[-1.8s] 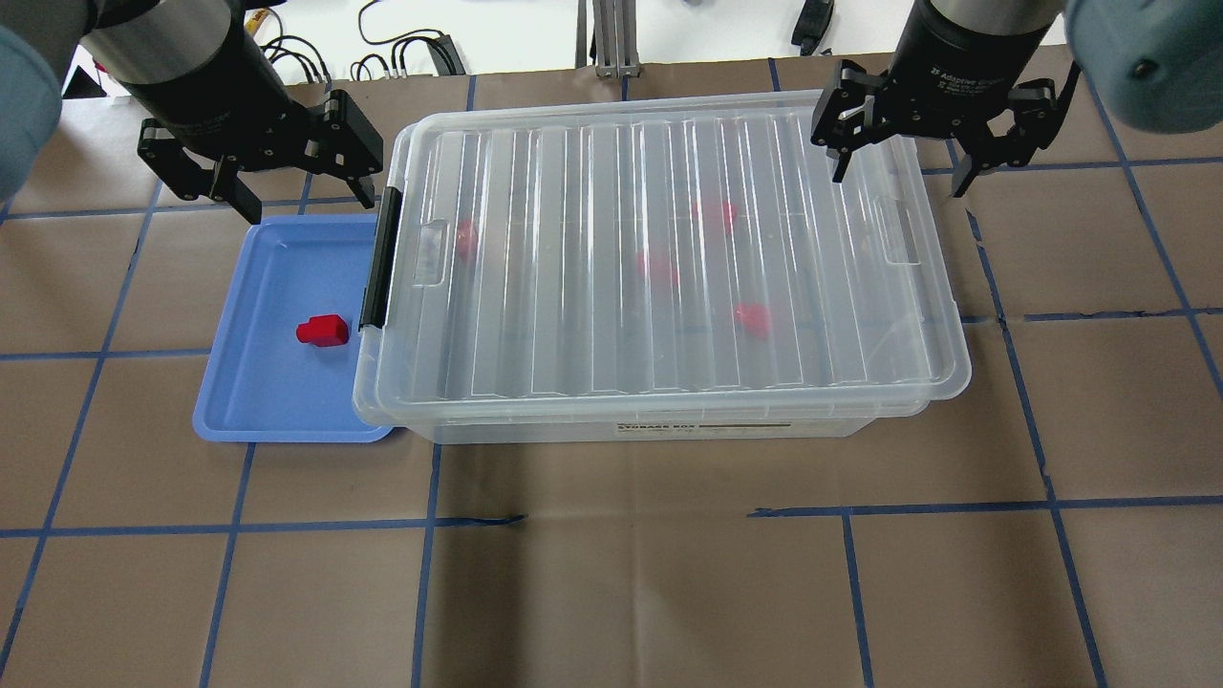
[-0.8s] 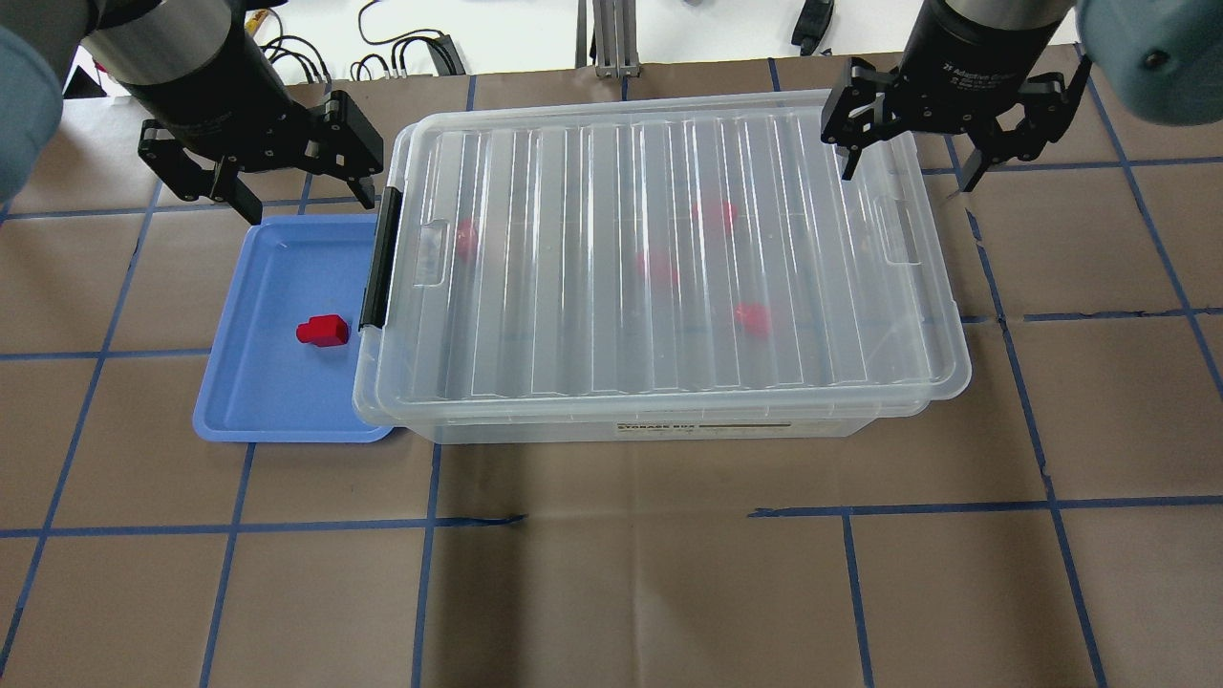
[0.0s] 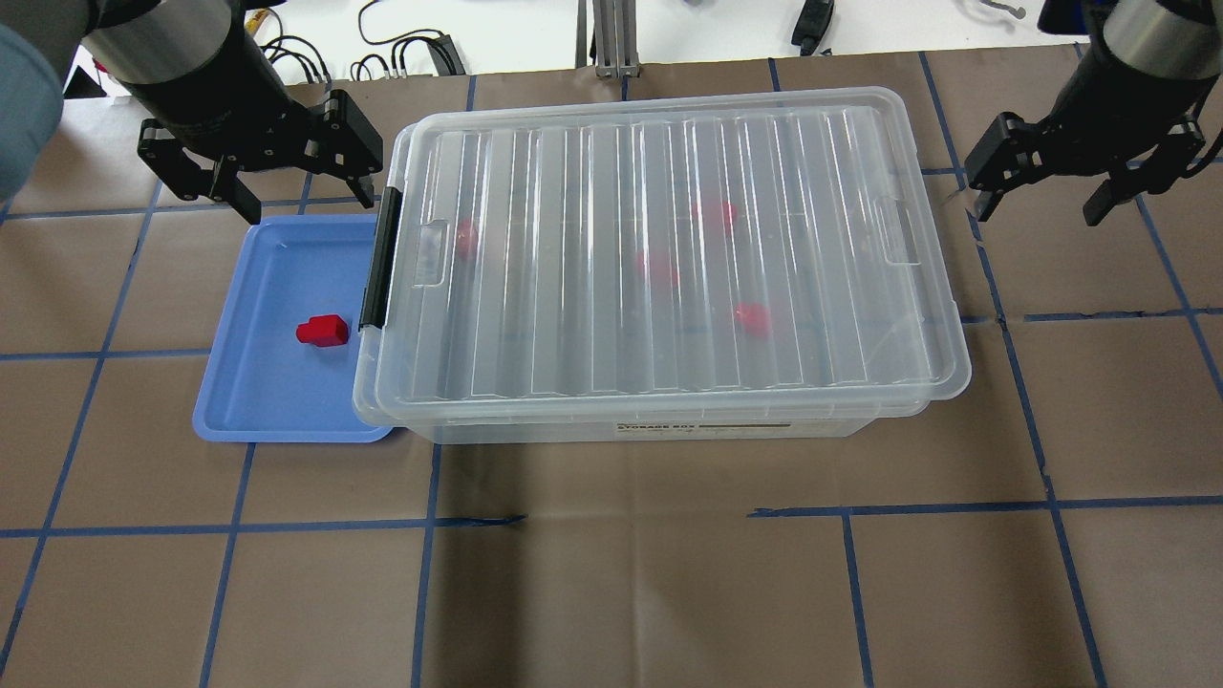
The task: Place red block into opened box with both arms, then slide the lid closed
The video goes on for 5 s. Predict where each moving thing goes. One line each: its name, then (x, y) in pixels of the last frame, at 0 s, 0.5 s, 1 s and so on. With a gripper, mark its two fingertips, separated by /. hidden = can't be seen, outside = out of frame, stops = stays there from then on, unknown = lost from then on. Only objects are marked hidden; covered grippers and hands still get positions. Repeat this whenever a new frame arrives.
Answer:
clear plastic box lid: (661, 250) (661, 250) (661, 250) (661, 250) (670, 250) (704, 250) (749, 250) (802, 250) (843, 250) (852, 250) (861, 249)
robot's left gripper: (263, 215)/(367, 199) (263, 214)/(367, 198) (263, 215)/(366, 199) (264, 215)/(367, 199) (265, 215)/(368, 198) (265, 215)/(368, 198) (265, 215)/(368, 199) (257, 205)/(361, 195) (234, 196)/(328, 211) (206, 214)/(266, 256) (233, 242)/(246, 305)
robot's right gripper: (983, 212)/(1085, 216) (953, 255)/(1046, 258) (935, 267)/(1022, 270) (923, 266)/(1007, 269) (928, 259)/(1011, 256) (959, 260)/(1044, 251) (1008, 260)/(1095, 250) (1063, 266)/(1150, 253) (1113, 270)/(1202, 256) (1123, 268)/(1213, 254) (1134, 263)/outside

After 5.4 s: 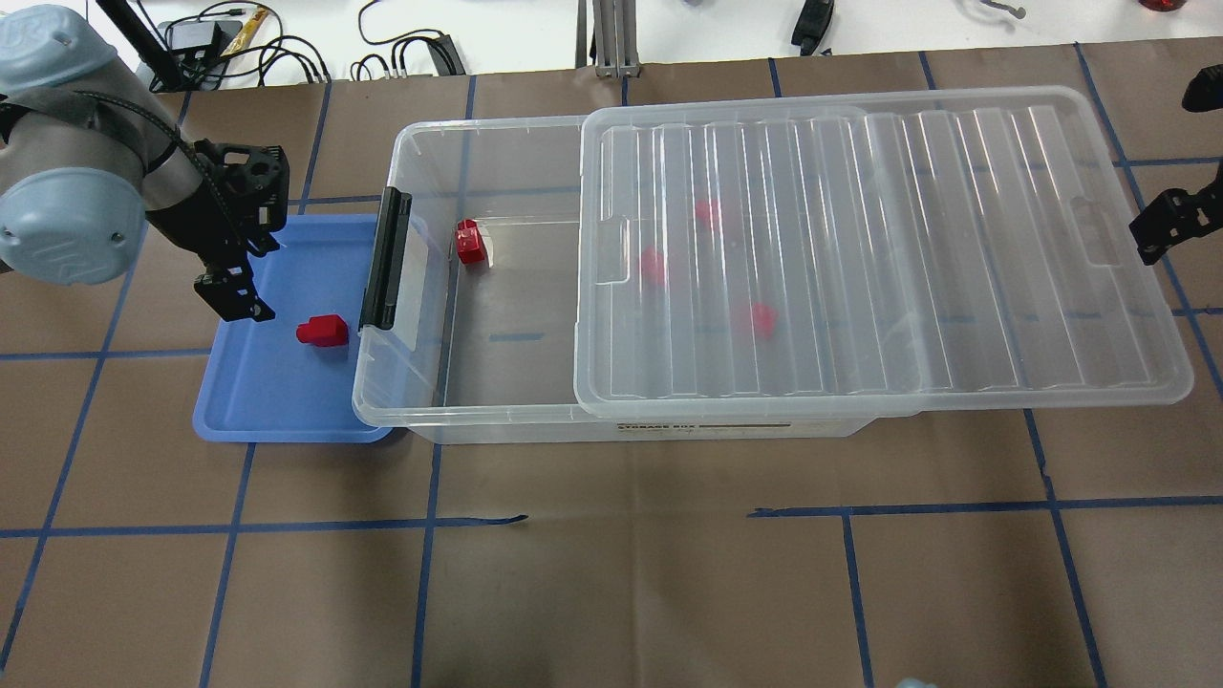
red block: (323, 331) (323, 331) (323, 331) (320, 325) (310, 306) (324, 267) (360, 244) (450, 264) (490, 279) (497, 291) (504, 303)
robot's left gripper: (269, 252)/(266, 315) (306, 267)/(297, 325) (322, 284)/(313, 337) (332, 310)/(325, 345) (319, 303)/(315, 324) (302, 268)/(299, 293) (375, 228)/(374, 253) (474, 247)/(475, 270) (507, 289)/(507, 311) (508, 279)/(510, 326) (483, 234)/(485, 292)
robot's right gripper: (1150, 254)/outside (1160, 227)/outside (1062, 174)/(1182, 182) (905, 182)/(1025, 196) (852, 199)/(969, 210) (841, 193)/(953, 202) (841, 198)/(950, 207) (842, 202)/(952, 211) (842, 204)/(953, 213) (841, 205)/(951, 214) (867, 197)/(977, 206)

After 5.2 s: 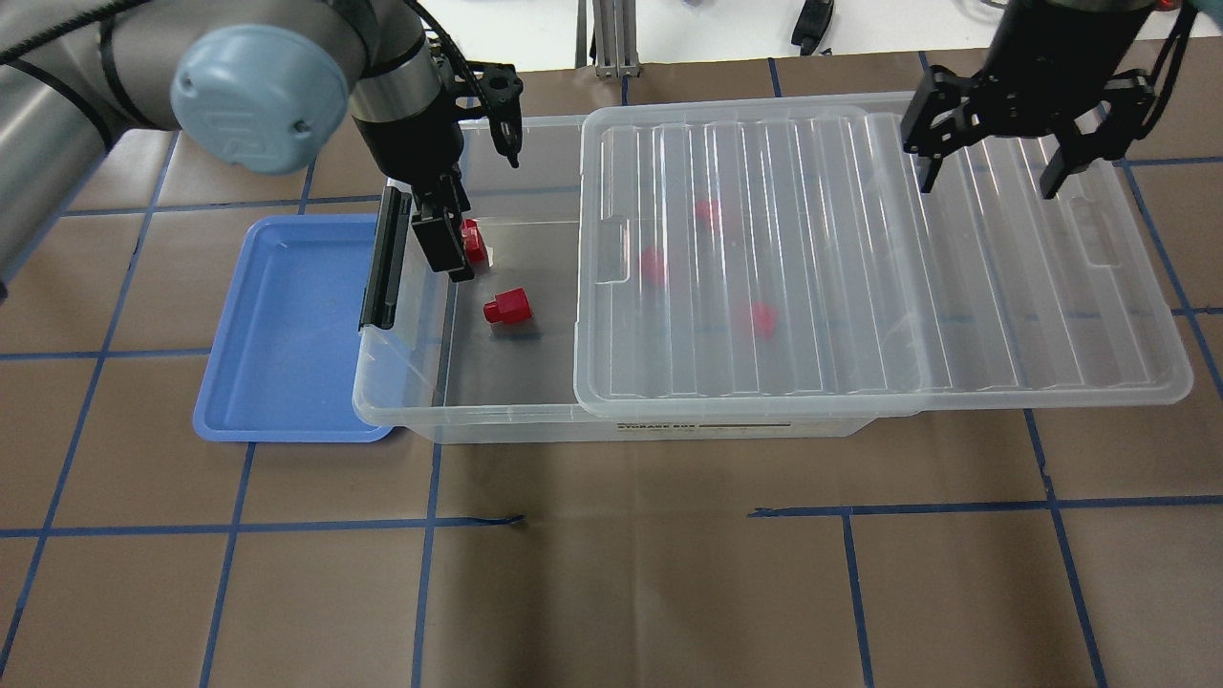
clear plastic box lid: (868, 248) (868, 248) (868, 248) (864, 248) (854, 248) (843, 248) (815, 248) (776, 247) (738, 247) (702, 250) (684, 254)
robot's left gripper: (460, 215)/(465, 277) (387, 190)/(422, 252) (324, 161)/(405, 192) (296, 172)/(394, 167) (267, 208)/(367, 195) (248, 225)/(351, 218) stops
robot's right gripper: (928, 187)/(1040, 192) (1126, 186)/outside outside (1211, 248)/outside (1177, 267)/outside (1138, 273)/outside (1096, 273)/(1179, 283) (1060, 265)/(1143, 271) (1019, 261)/(1101, 264) (985, 268)/(1067, 271) (966, 278)/(1048, 283)

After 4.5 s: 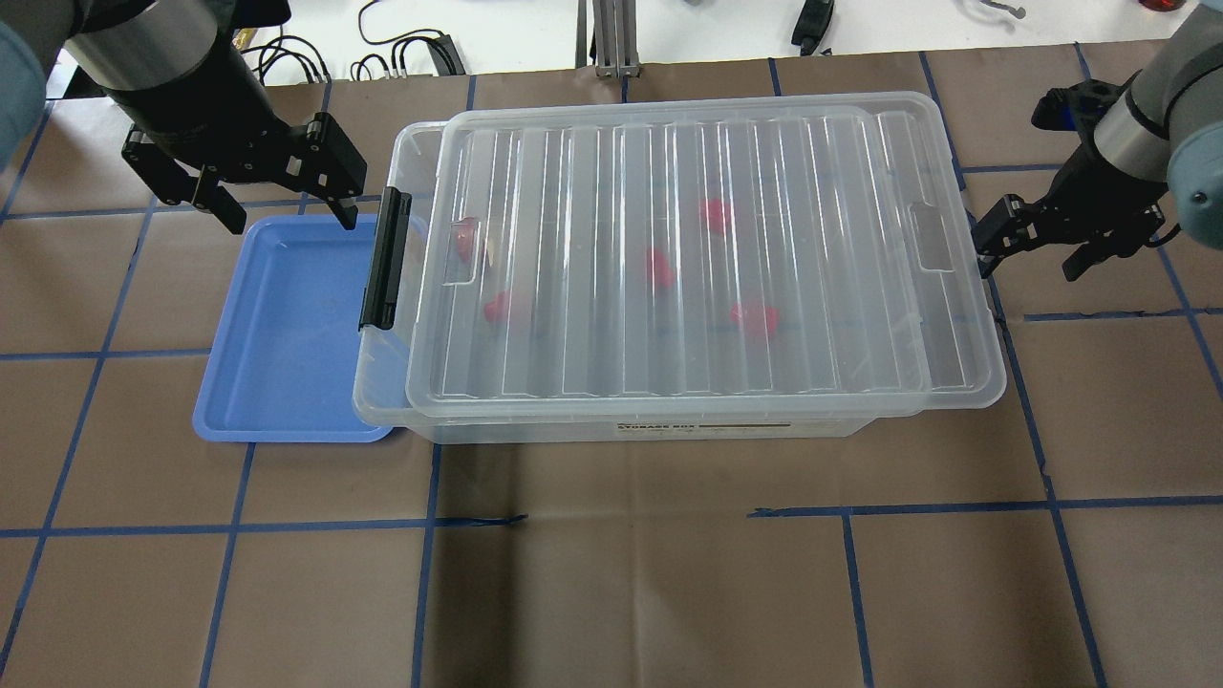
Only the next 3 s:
clear plastic box lid: (699, 250) (682, 254) (668, 253) stops
robot's right gripper: (983, 270)/(1065, 273) (965, 278)/(1047, 283) (950, 274)/(1031, 277) (983, 230)/(1073, 230) (954, 201)/(1059, 201) (864, 202)/(976, 208) (849, 207)/(962, 213)

